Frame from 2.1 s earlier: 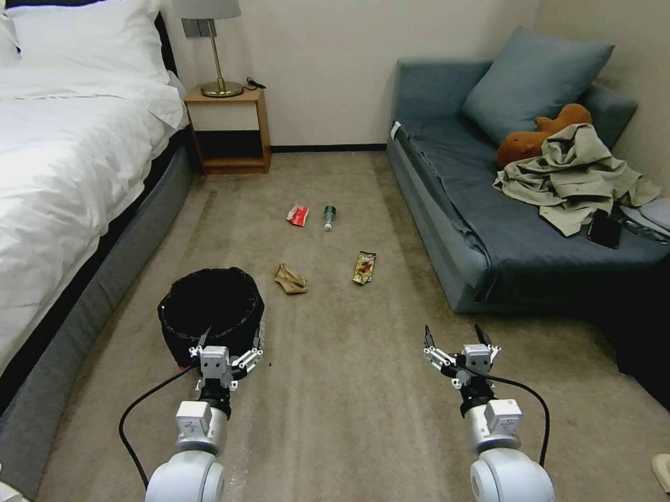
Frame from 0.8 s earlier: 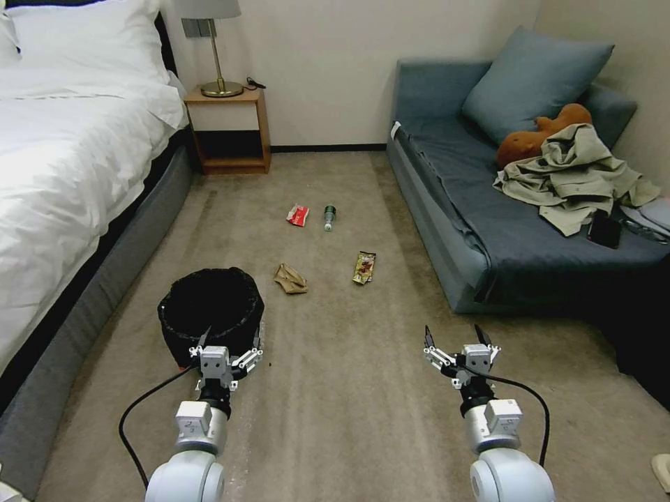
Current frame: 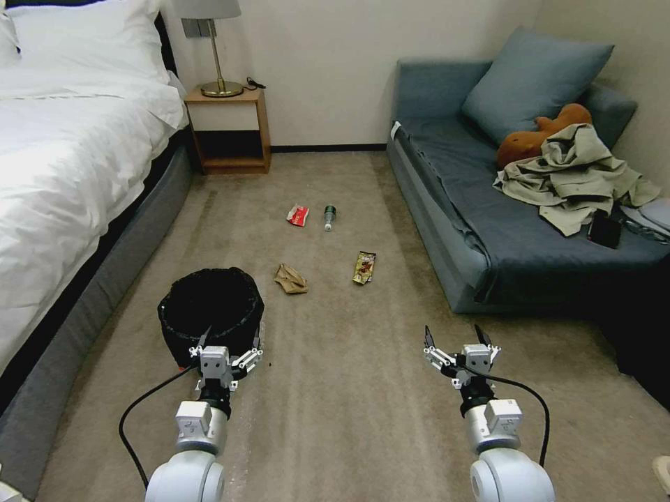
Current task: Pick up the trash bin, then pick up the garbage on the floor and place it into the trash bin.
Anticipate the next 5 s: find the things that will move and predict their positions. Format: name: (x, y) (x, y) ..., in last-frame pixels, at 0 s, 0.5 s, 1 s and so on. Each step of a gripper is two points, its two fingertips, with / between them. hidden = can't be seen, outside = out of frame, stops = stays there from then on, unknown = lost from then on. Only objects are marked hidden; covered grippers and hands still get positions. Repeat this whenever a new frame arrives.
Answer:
robot's left gripper: (211, 332)/(258, 333) (211, 332)/(258, 333) (211, 332)/(258, 333) (211, 332)/(258, 333) (211, 332)/(258, 333) (192, 301)/(237, 296) (155, 283)/(201, 276) (117, 289)/(163, 278) (122, 293)/(165, 280) (136, 300)/(177, 291) (145, 307)/(184, 299)
robot's right gripper: (476, 328)/(428, 330) (476, 328)/(428, 330) (476, 328)/(428, 330) (476, 328)/(428, 330) (476, 328)/(428, 330) (478, 334)/(431, 333) (482, 336)/(437, 335) (497, 325)/(451, 324) (495, 329)/(450, 328) (492, 332)/(447, 331) (484, 336)/(440, 335)

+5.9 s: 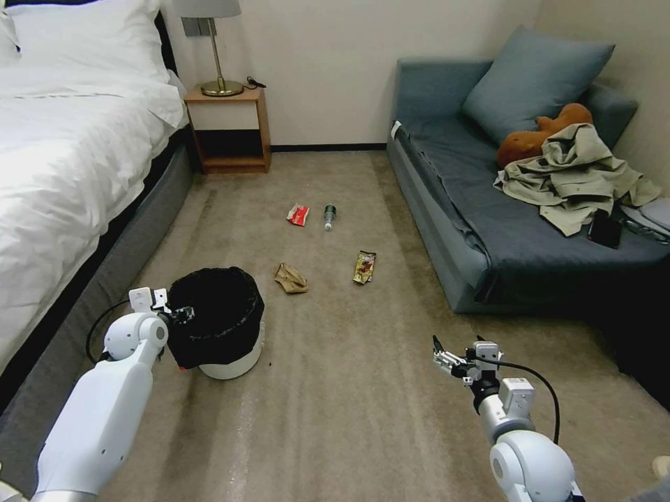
white trash bin with black liner: (213, 323) (217, 323) (208, 326) (174, 304) (160, 293) stops
crumpled brown paper bag: (291, 279) (291, 279) (291, 279) (291, 279) (291, 279) (291, 280) (291, 285) (289, 292) (290, 301) (288, 311) (287, 321)
robot's left gripper: (166, 318)/(190, 312) (171, 317)/(174, 317) (166, 317)/(168, 316) (115, 298)/(117, 297) (101, 279)/(103, 278) stops
robot's right gripper: (480, 339)/(436, 339) (478, 340)/(434, 340) (477, 342)/(432, 343) (466, 337)/(422, 338) (459, 336)/(416, 337) (459, 337)/(416, 339) (453, 336)/(412, 338) (451, 336)/(411, 338) (447, 337)/(407, 339) (445, 337)/(405, 340) (441, 340)/(401, 344)

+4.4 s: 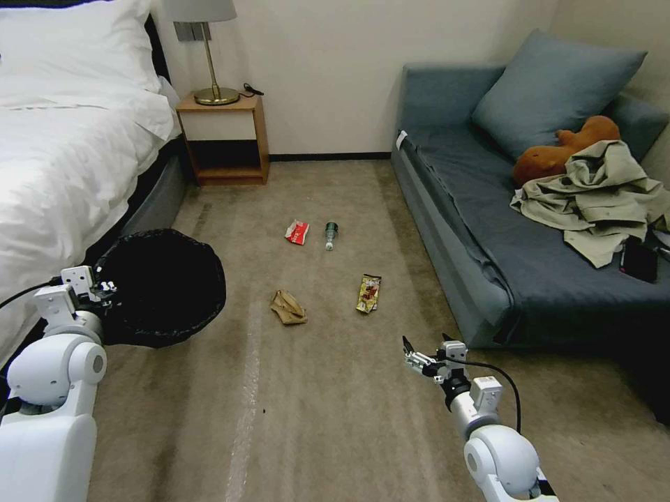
white trash bin with black liner: (159, 289) (159, 289) (159, 290) (160, 291) (160, 292) (160, 293) (160, 293) (161, 294) (165, 299) (172, 301) (180, 302)
crumpled brown paper bag: (288, 309) (287, 319) (288, 331) (289, 346) (291, 361) (293, 378) (296, 398) (301, 420) (304, 443) (306, 457) (306, 457)
robot's left gripper: (104, 278)/(106, 278) (104, 278)/(106, 278) (105, 280)/(107, 280) (103, 282)/(105, 281) (104, 283)/(106, 282) (105, 282)/(107, 282) (105, 282)/(107, 282) (106, 283)/(108, 282) (114, 288)/(116, 288) (118, 289)/(119, 288) (127, 292)/(129, 292)
robot's right gripper: (446, 337)/(406, 340) (441, 339)/(402, 343) (439, 343)/(400, 347) (434, 344)/(395, 349) (434, 347)/(394, 351) (433, 348)/(394, 353) (432, 351)/(393, 356) (430, 352)/(391, 357) (425, 355)/(387, 361) (413, 343)/(380, 358) (378, 353)/(354, 376)

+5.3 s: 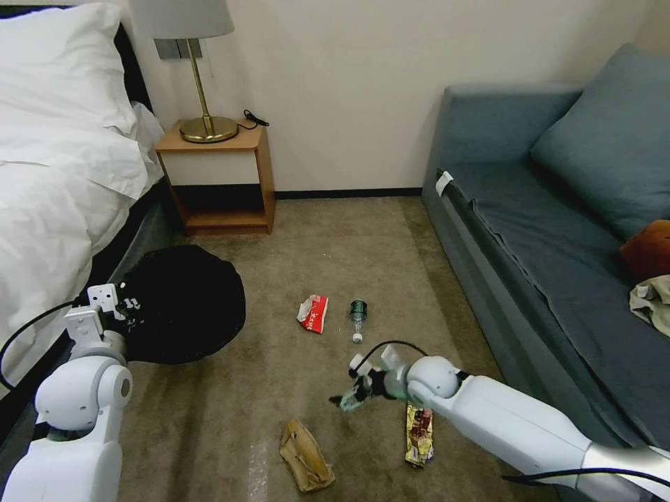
white trash bin with black liner: (182, 304) (189, 305) (196, 306) (201, 305) (203, 304) (208, 305) (211, 307) (212, 308) (213, 309) (224, 305) (227, 305)
crumpled brown paper bag: (306, 457) (306, 457) (306, 457) (306, 457) (309, 454) (309, 454) (340, 403) (362, 347) (339, 276) (265, 258) (227, 277)
robot's left gripper: (126, 293)/(128, 293) (127, 293)/(129, 293) (134, 298)/(136, 297) (144, 297)/(146, 296) (146, 296)/(148, 296) (153, 298)/(155, 297) (153, 298)/(154, 298) (159, 299)/(161, 299) (156, 302)/(157, 302) (174, 297)/(175, 297) (170, 297)/(172, 296)
robot's right gripper: (354, 369)/(334, 396) (332, 408)/(314, 441) (309, 432)/(292, 469) (307, 431)/(291, 468) (310, 428)/(297, 462) (308, 438)/(303, 451) (335, 414)/(335, 414) (359, 341)/(359, 342) (338, 264)/(338, 264) (254, 252)/(254, 253) (226, 274)/(224, 276)

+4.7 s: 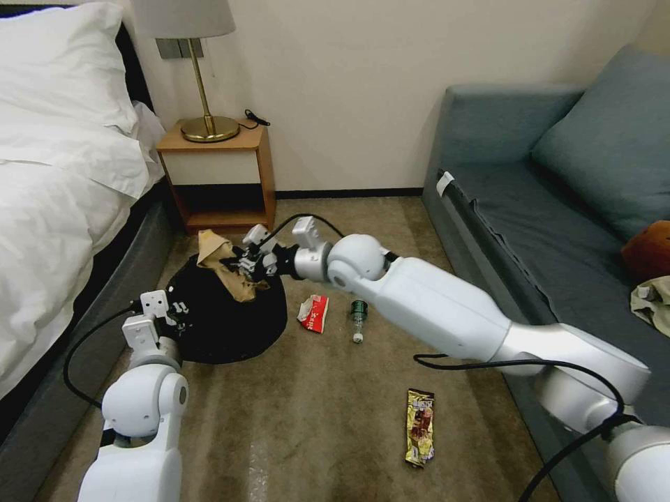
crumpled brown paper bag: (229, 267) (226, 283) (236, 287) (230, 304) (225, 321) (221, 331) (220, 329) (219, 327) (218, 325) (215, 323) (223, 325)
robot's right gripper: (224, 263)/(224, 263) (229, 276)/(222, 285) (237, 278)/(220, 304) (256, 281)/(242, 320) (306, 269)/(293, 305) (370, 285)/(354, 317) (403, 338)/(386, 368) (415, 366)/(397, 394) (432, 378)/(411, 400) (427, 374)/(405, 395) (427, 382)/(406, 403)

